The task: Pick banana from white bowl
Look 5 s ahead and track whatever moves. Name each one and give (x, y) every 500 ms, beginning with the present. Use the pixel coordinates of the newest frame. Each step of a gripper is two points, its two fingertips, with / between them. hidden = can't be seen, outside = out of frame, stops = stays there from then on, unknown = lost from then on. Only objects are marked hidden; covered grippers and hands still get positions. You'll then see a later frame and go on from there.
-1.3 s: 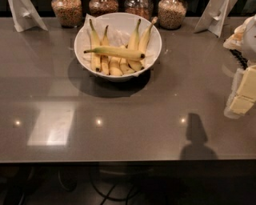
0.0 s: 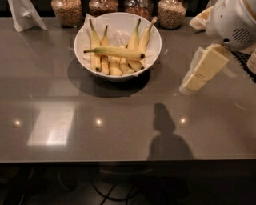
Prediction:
robot gripper with cream fingers: (185, 92)/(192, 24) (166, 84)/(174, 19) (147, 77)/(156, 13) (128, 69)/(138, 7) (111, 64)/(122, 5) (107, 65)/(117, 11) (108, 68)/(118, 20) (114, 71)/(122, 27) (118, 70)/(124, 36) (118, 67)/(123, 41) (119, 64)/(123, 46)

